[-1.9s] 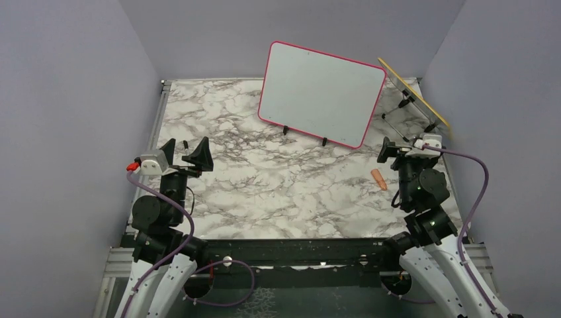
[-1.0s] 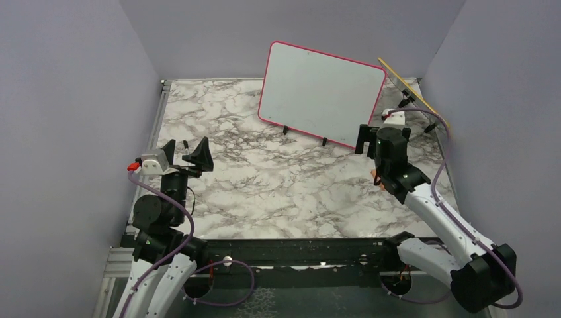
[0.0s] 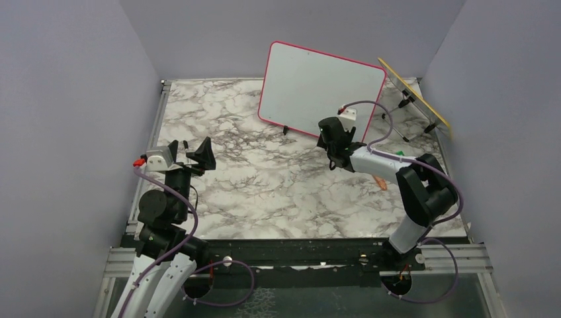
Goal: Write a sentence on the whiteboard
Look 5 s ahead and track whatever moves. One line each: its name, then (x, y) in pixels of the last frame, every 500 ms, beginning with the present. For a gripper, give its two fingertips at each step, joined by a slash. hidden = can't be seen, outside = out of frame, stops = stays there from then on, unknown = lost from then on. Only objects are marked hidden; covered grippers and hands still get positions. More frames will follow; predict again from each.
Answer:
red-framed whiteboard: (320, 95) (320, 95) (320, 97) (321, 103) (317, 125) (305, 137) stops
robot's left gripper: (177, 139)/(208, 137) (179, 139)/(209, 137) (181, 139)/(211, 137) (182, 139)/(212, 137) (186, 137)/(216, 137) (187, 137)/(217, 138) (187, 137)/(217, 137) (187, 136)/(217, 137) (187, 136)/(217, 137) (187, 137)/(217, 138) (192, 133)/(221, 130)
robot's right gripper: (325, 137)/(339, 141) (320, 137)/(329, 139) (324, 141)/(325, 142) (326, 150)/(327, 150) (330, 173)/(331, 173) (325, 183)/(325, 182) (327, 188)/(335, 187) (327, 185)/(342, 184) (326, 183)/(343, 183) (336, 177)/(354, 179) (340, 160)/(366, 163)

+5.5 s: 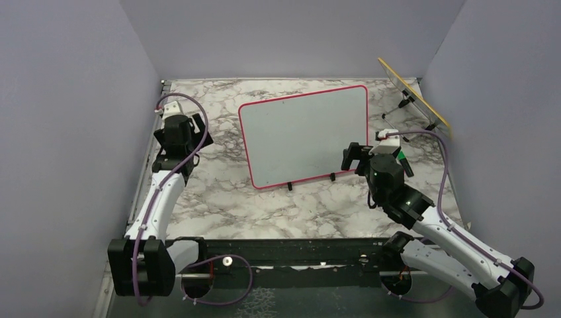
white marker pen: hidden (188, 157) (188, 157) (188, 156) (198, 152) (208, 147) (228, 144) (258, 143) (271, 139) (277, 133) (279, 131)
black marker cap: hidden hidden hidden hidden hidden hidden (219, 129) (247, 128) (257, 124) (264, 121) (266, 120)
robot's left gripper: (178, 143)/(203, 132) (171, 153)/(192, 140) (181, 149)/(189, 144) (185, 151)/(187, 150) (192, 154)/(192, 154) (202, 140)/(202, 140) (222, 135)/(222, 135) (252, 134)/(252, 134) (265, 131)/(265, 130) (271, 126)/(271, 126) (274, 126)/(274, 126)
robot's right gripper: (346, 149)/(373, 151) (347, 148)/(374, 150) (350, 144)/(378, 147) (355, 143)/(382, 148) (354, 144)/(381, 149) (342, 145)/(369, 146) (313, 140)/(337, 133) (295, 137)/(314, 128) (284, 140)/(297, 133) (280, 141)/(288, 138) (282, 138)/(284, 136)

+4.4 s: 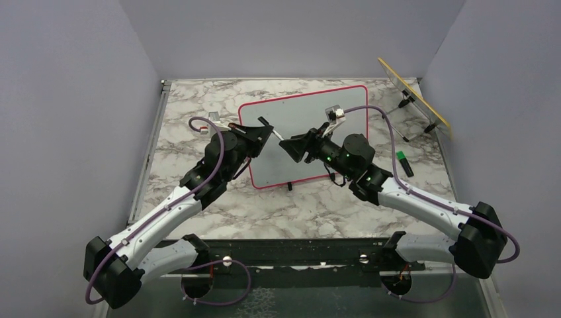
white marker pen: (276, 134) (279, 131) (280, 131) (280, 131) (279, 133) (289, 131) (297, 145) (303, 159) (301, 168) (299, 171) (295, 174)
black marker cap: (263, 121) (266, 119) (266, 120) (266, 120) (265, 121) (275, 121) (283, 139) (288, 156) (285, 168) (283, 172) (280, 176)
robot's left gripper: (270, 127)/(270, 127) (273, 125)/(274, 125) (274, 126)/(274, 126) (273, 125)/(273, 125) (273, 128)/(274, 124) (256, 136)/(267, 130) (242, 131)/(268, 144) (274, 141)/(286, 168) (280, 150)/(284, 168) (287, 165)/(288, 177) (285, 175)/(285, 175)
robot's right gripper: (280, 142)/(289, 138) (281, 138)/(285, 137) (282, 136)/(284, 135) (281, 135)/(284, 134) (282, 135)/(283, 135) (293, 133)/(295, 132) (303, 145)/(305, 144) (306, 161)/(307, 158) (304, 168)/(305, 165) (301, 172)/(301, 170) (299, 173)/(300, 171)

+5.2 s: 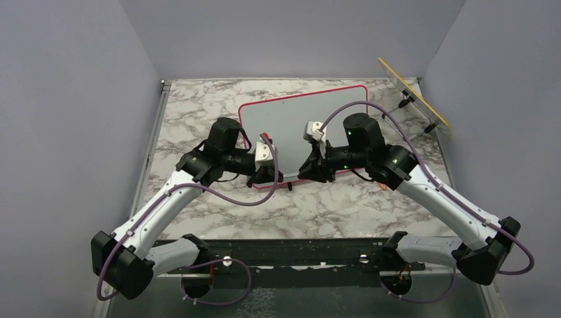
white marker pen: (294, 175) (292, 179) (292, 178) (292, 176) (293, 175) (293, 172) (293, 172) (298, 171) (313, 157) (318, 145) (320, 140)
robot's left gripper: (283, 178)/(283, 178) (280, 183)/(280, 183) (281, 181)/(281, 181) (282, 179)/(282, 179) (283, 177)/(283, 178) (284, 176)/(284, 177) (284, 175)/(284, 176) (285, 173)/(285, 173) (278, 171)/(278, 171) (250, 135)/(250, 135) (213, 133)/(214, 133)
robot's right gripper: (298, 176)/(299, 172) (298, 185)/(299, 176) (296, 183)/(297, 178) (296, 179)/(296, 177) (297, 178)/(297, 176) (295, 176)/(296, 172) (295, 174)/(295, 172) (300, 173)/(301, 170) (319, 160)/(320, 157) (322, 148)/(323, 146) (323, 142)/(325, 141)

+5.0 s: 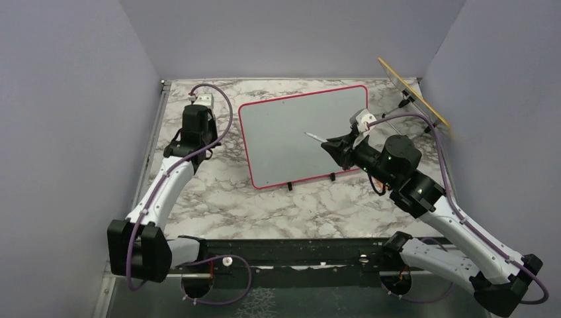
white marker pen: (320, 140) (319, 142) (319, 142) (322, 141) (326, 140) (326, 139) (322, 138) (320, 140) (314, 143) (292, 150) (278, 152)
robot's left gripper: (212, 134)/(212, 134) (211, 148)/(211, 148) (210, 156)/(213, 156) (202, 152)/(219, 148) (195, 127)/(219, 121) (210, 104)/(229, 103) (242, 98)/(252, 102) (258, 103)/(261, 105) (259, 115)/(259, 115) (256, 122)/(256, 122) (255, 123)/(255, 123)
robot's right gripper: (323, 143)/(324, 141) (321, 145)/(323, 143) (321, 145)/(323, 143) (323, 145)/(325, 143) (327, 142)/(329, 141) (326, 141)/(328, 139) (322, 141)/(324, 140) (321, 143)/(322, 141) (315, 146)/(317, 144) (293, 153)/(295, 150) (276, 153)/(277, 151)

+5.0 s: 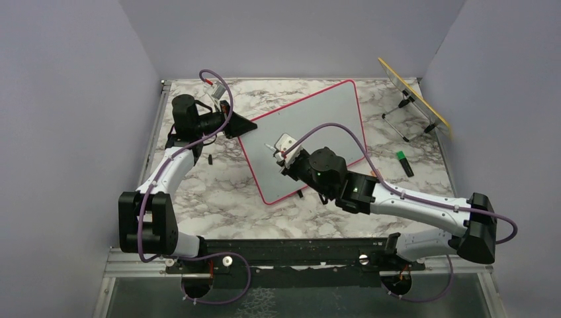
white marker pen: (279, 152) (266, 147) (265, 147) (264, 147) hidden hidden hidden hidden hidden hidden hidden
robot's right gripper: (277, 154)/(279, 151) (266, 148)/(267, 146) (263, 148)/(264, 145) (262, 148)/(264, 146) (263, 148)/(264, 146) (263, 148)/(264, 146) (265, 153)/(267, 151) (268, 160)/(269, 158) (268, 161)/(270, 159) (273, 161)/(275, 158) (276, 159)/(278, 157)

